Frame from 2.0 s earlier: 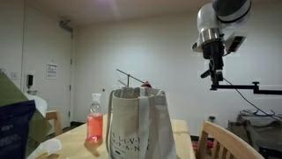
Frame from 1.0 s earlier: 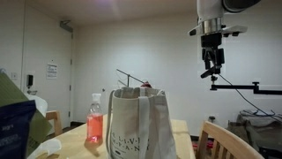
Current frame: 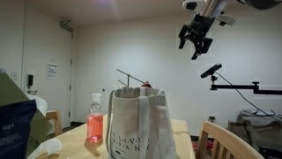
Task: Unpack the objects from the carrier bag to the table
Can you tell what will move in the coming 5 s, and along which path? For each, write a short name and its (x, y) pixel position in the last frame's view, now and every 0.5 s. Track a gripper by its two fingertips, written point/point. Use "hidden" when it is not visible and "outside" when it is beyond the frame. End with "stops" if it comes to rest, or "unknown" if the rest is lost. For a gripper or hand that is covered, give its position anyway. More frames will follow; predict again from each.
gripper: (180, 48)/(192, 59) (177, 48)/(190, 59) (168, 48)/(183, 61) (159, 53)/(174, 66) (159, 61)/(170, 70) (158, 63)/(167, 68) (154, 60)/(163, 63) (151, 56)/(159, 52) (156, 67)/(163, 65) (161, 78)/(167, 78) (162, 80)/(167, 80)

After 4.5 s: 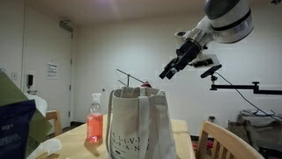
gripper: (161, 78)/(167, 78) (162, 80)/(167, 80) (164, 86)/(165, 84) (162, 85)/(162, 82) (155, 82)/(155, 76) (156, 88)/(154, 82) (156, 89)/(154, 82) (156, 91)/(154, 87) (153, 90)/(149, 89) (149, 92)/(144, 91) (145, 98)/(138, 99)

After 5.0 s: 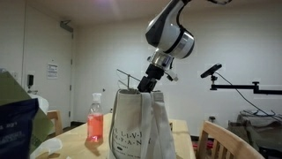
beige canvas tote bag: (142, 127) (142, 127) (142, 127) (140, 125) (133, 122) (136, 122) (139, 123) (142, 124) (143, 125) stops
Tazo tea box: (163, 137) (163, 137) (163, 137) hidden (166, 137) hidden hidden hidden hidden (171, 137) (171, 137)
gripper: (145, 98)/(138, 99) (141, 105)/(135, 110) (137, 106)/(134, 110) (130, 88)/(130, 88) (136, 70)/(135, 70) (141, 75)/(141, 75) (138, 75)/(138, 75) (145, 74)/(145, 74) (146, 79)/(146, 79) (150, 89)/(149, 88) (149, 92)/(149, 92)

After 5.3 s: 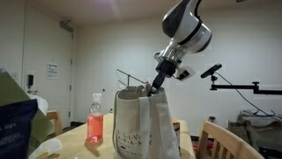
gripper: (149, 97)/(150, 98) (151, 103)/(151, 105) (151, 105)/(152, 107) (152, 106)/(152, 109) (149, 100)/(150, 104) (144, 91)/(144, 96) (145, 94)/(144, 97) (146, 101)/(145, 104) (147, 104)/(147, 107) (149, 99)/(149, 100) (146, 101)/(146, 102)

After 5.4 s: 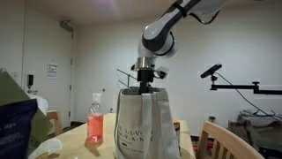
gripper: (144, 107)/(142, 108) (143, 107)/(142, 109) (141, 106)/(140, 108) (136, 104)/(134, 106) (129, 101)/(126, 103) (126, 99)/(124, 101) (126, 99)/(124, 102) (129, 104)/(127, 107) (135, 113)/(134, 118) (138, 121)/(138, 127) (138, 121)/(138, 127)

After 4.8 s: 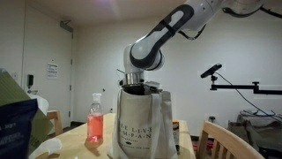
gripper: (138, 121)/(138, 127) (138, 121)/(138, 127) (137, 120)/(137, 125) (138, 117)/(139, 123) (139, 116)/(140, 122) (142, 115)/(142, 120) (143, 115)/(143, 120) (137, 116)/(138, 121) (133, 116)/(134, 122) (133, 118)/(133, 124) (133, 119)/(134, 126)

